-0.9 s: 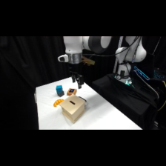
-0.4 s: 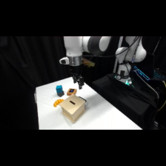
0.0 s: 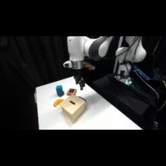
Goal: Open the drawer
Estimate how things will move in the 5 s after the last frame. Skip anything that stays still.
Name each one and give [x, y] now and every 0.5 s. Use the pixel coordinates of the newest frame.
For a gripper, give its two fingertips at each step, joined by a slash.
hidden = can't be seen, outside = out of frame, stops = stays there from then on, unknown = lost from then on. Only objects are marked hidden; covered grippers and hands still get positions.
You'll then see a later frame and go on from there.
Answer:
wooden drawer with red front: [76, 106] [76, 106] [76, 106] [76, 106] [76, 106] [76, 106] [77, 105] [78, 104] [80, 102] [83, 101] [83, 100]
black robot gripper: [77, 84]/[81, 90] [80, 87]/[84, 92] [80, 90]/[83, 95] [79, 93]/[83, 98] [79, 96]/[83, 100] [80, 98]/[84, 103] [81, 99]/[86, 104] [82, 98]/[88, 103] [85, 97]/[90, 101] [87, 96]/[92, 100] [87, 93]/[92, 98]

